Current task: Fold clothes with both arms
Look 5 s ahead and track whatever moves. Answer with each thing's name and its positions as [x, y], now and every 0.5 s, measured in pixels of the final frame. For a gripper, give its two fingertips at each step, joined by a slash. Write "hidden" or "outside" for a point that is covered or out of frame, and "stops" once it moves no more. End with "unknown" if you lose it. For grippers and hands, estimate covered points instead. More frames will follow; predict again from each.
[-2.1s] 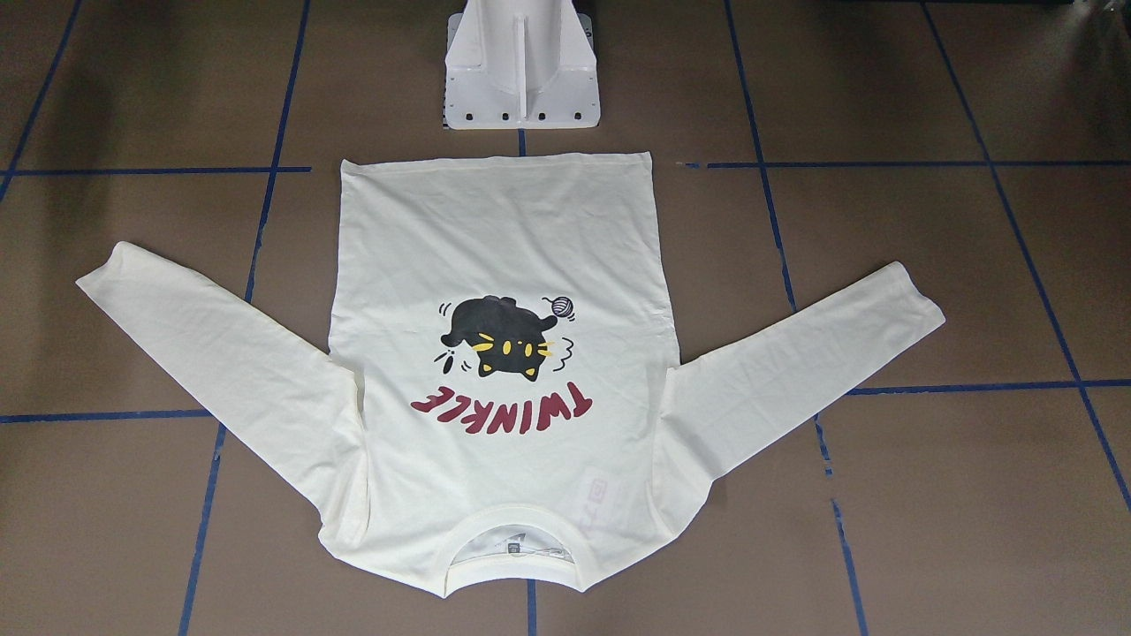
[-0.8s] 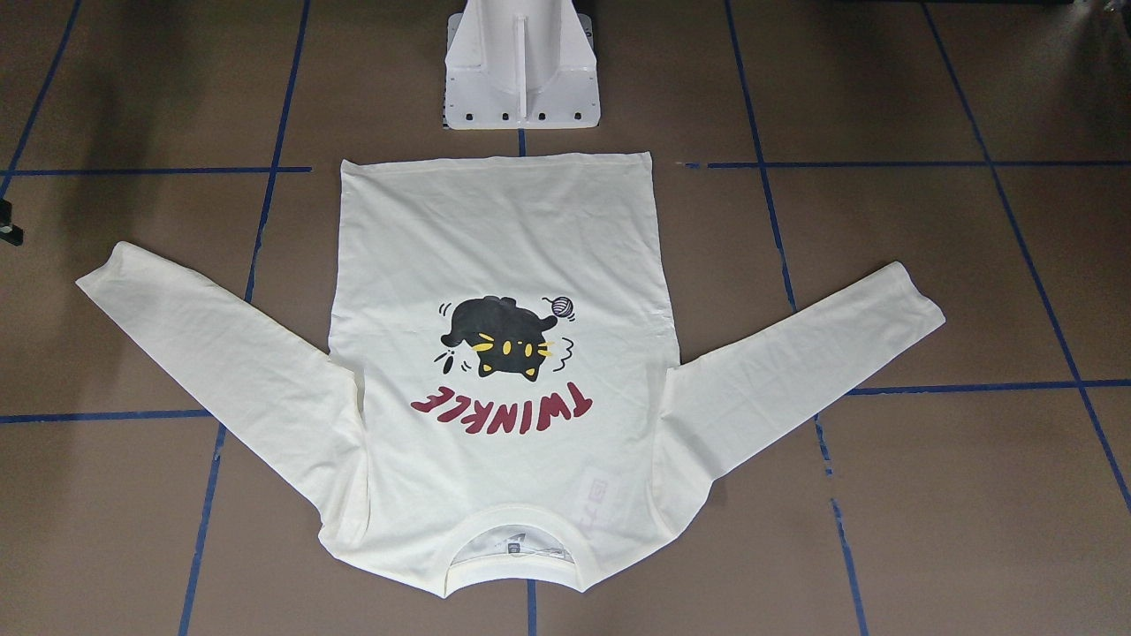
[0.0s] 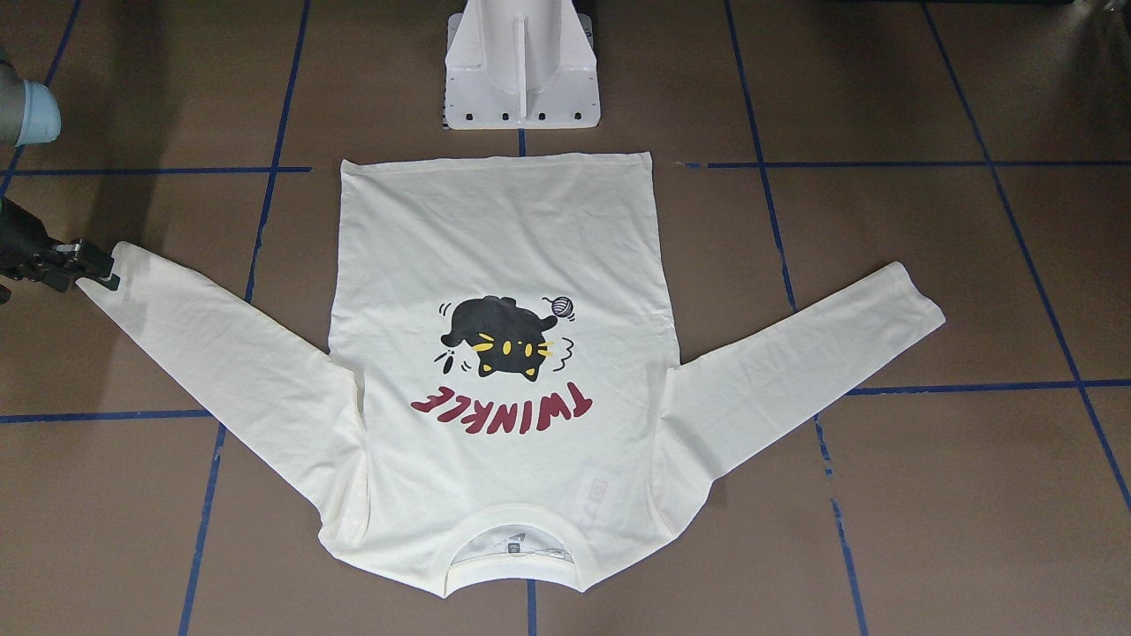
white long-sleeve shirt: [509, 371] [509, 371] [509, 371] [509, 371] [509, 371] [509, 371] [518, 372] [529, 373] [541, 374] stops
robot's left gripper: outside outside outside outside outside outside outside outside outside outside [1078, 272]/[1010, 256]
robot's right gripper: [117, 287]/[70, 288] [96, 286]/[94, 286] [97, 286]/[91, 286] [107, 285]/[71, 285] [103, 284]/[73, 284] [94, 284]/[94, 284] [168, 257]/[167, 257] [420, 240]/[419, 240] [685, 295]/[684, 295] [739, 299]/[702, 300] [600, 324]/[533, 321]

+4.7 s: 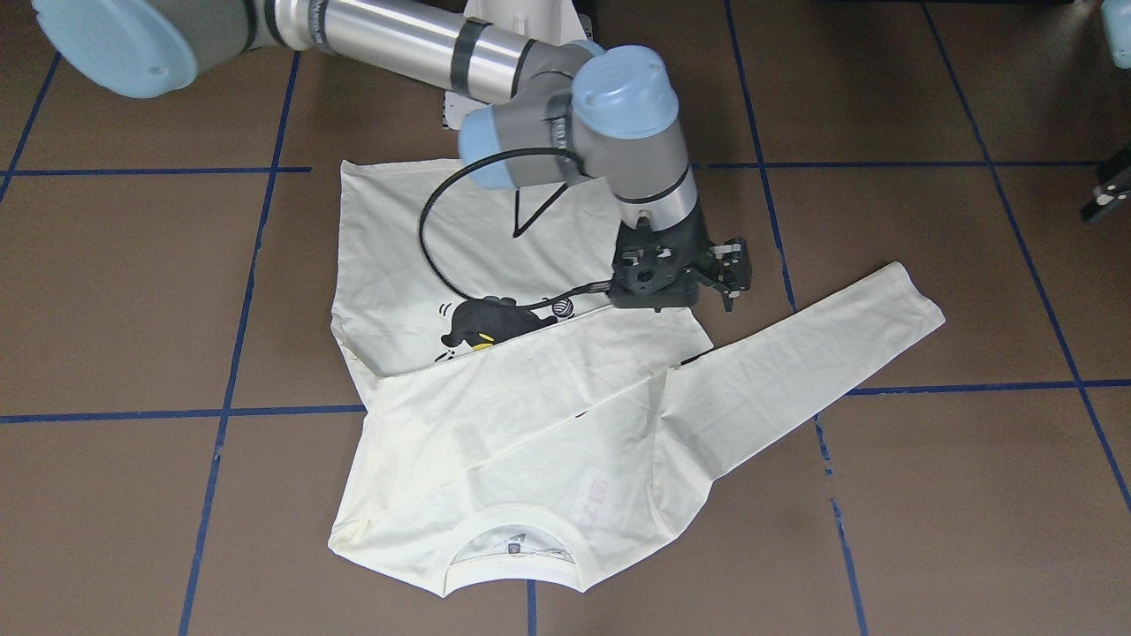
white long-sleeve shirt: [544, 373] [544, 373] [544, 373] [544, 373] [544, 373] [543, 373] [539, 374] [535, 374] [525, 374] [513, 373] [511, 373]
robot's left gripper: outside/[1098, 223] [1024, 297]/[963, 286] [965, 320]/[915, 313] [953, 322]/[915, 318] [952, 324]/[921, 320] [945, 325]/[929, 323] [930, 322]/[930, 322] [852, 304]/[851, 304] [568, 276]/[568, 276] [350, 315]/[342, 313] [450, 333]/[399, 323]
robot's right gripper: [724, 307]/[664, 309] [423, 334]/[365, 325] [259, 323]/[209, 312] [252, 321]/[202, 309] [250, 320]/[201, 309] [248, 318]/[199, 307] [243, 312]/[194, 300] [182, 308]/[138, 295] [79, 291]/[32, 286] [1, 284]/outside [91, 289]/[35, 286]

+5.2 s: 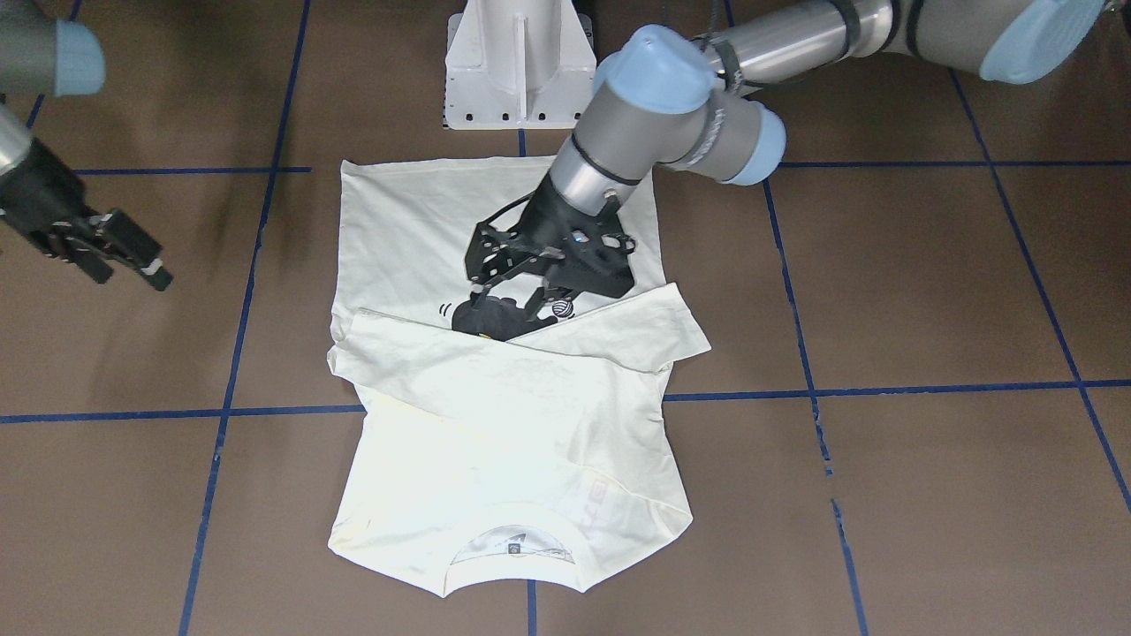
robot's left gripper: [512, 320]/[461, 309] [643, 296]/[596, 283] [664, 298]/[617, 287] [662, 303]/[616, 292] [661, 303]/[615, 293] [656, 296]/[609, 289] [655, 239]/[617, 244] [674, 183]/[646, 189] [664, 163]/[639, 169] [652, 159]/[639, 162] [639, 146]/[639, 147]
robot's right gripper: [167, 285]/[112, 280] [372, 212]/[325, 204] [385, 182]/[343, 171] [374, 175]/[337, 163] [360, 172]/[350, 168] [360, 164]/[359, 164] [367, 150]/[366, 150] [368, 147]/[368, 147] stops

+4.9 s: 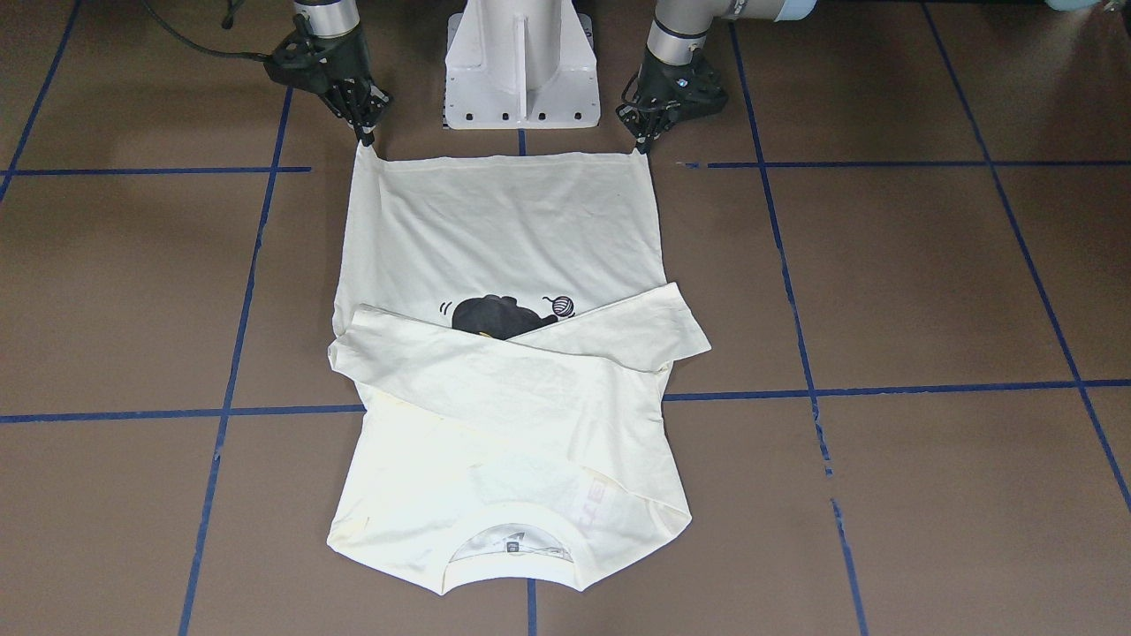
white long-sleeve shirt: [511, 369] [519, 352] [527, 334] [530, 348] [533, 371] [535, 393] [535, 394] [535, 394] [535, 393] [533, 391] [514, 364]
robot's left gripper: [641, 153]/[640, 153] [649, 98]/[649, 98] [648, 113]/[647, 113] [706, 307]/[705, 308] [741, 427]/[741, 428] [749, 437]/[743, 439] [758, 420]/[746, 423] [757, 416]/[744, 419] [763, 419]/[750, 423] [771, 419]/[758, 423] [756, 407]/[743, 410]
robot's right gripper: [370, 146]/[369, 146] [377, 117]/[376, 117] [361, 166]/[360, 166] [324, 342]/[323, 341] [340, 451]/[338, 451] [375, 474]/[343, 461] [368, 351]/[324, 337] [374, 310]/[335, 296] [368, 310]/[357, 305] [369, 295]/[369, 295] [358, 147]/[358, 147]

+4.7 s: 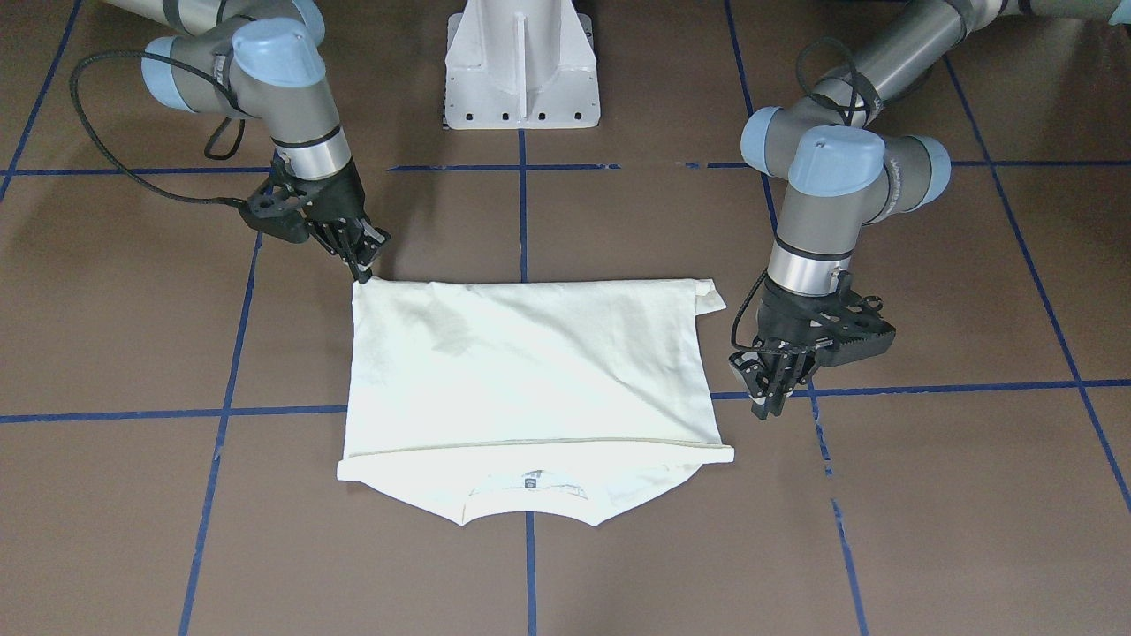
white long-sleeve shirt: [532, 390] [497, 338] [463, 286] [445, 260] [445, 260] [445, 260] [466, 287] [487, 314] [509, 342] stops
robot's left gripper: [766, 415]/[753, 419] [735, 386]/[722, 389] [647, 281]/[630, 284] [611, 231]/[594, 235] [613, 240]/[593, 246] [620, 251]/[600, 257] [612, 256]/[610, 257] [639, 295]/[638, 295] [637, 425]/[636, 425] [644, 417]/[625, 422] [672, 348]/[650, 351]
robot's right gripper: [359, 243]/[358, 242] [373, 91]/[372, 91] [374, 140]/[338, 129] [359, 188]/[313, 171] [355, 192]/[309, 175] [355, 193]/[310, 175] [355, 192]/[310, 174] [355, 192]/[310, 174] [357, 192]/[312, 176] [404, 205]/[357, 189] [447, 225]/[389, 215]

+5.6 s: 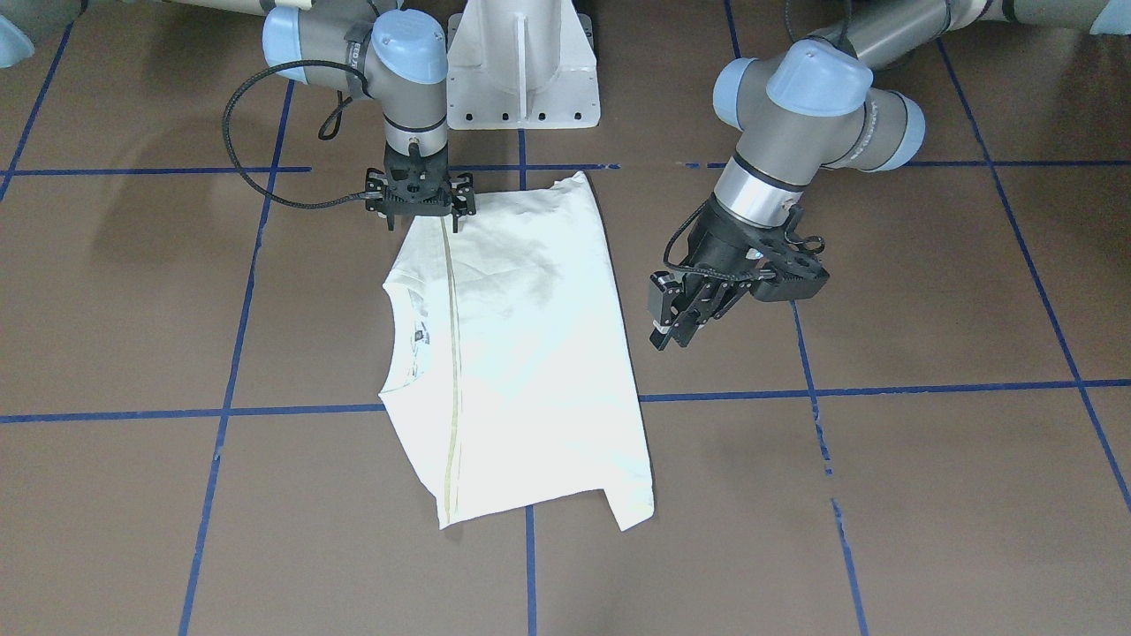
robot's right gripper: [454, 231]/[396, 229] [440, 229]/[382, 228] [365, 216]/[304, 216] [394, 220]/[333, 222] [447, 234]/[387, 238] [423, 239]/[364, 243] [376, 233]/[315, 238] [442, 229]/[386, 215] [454, 226]/[414, 203] stops

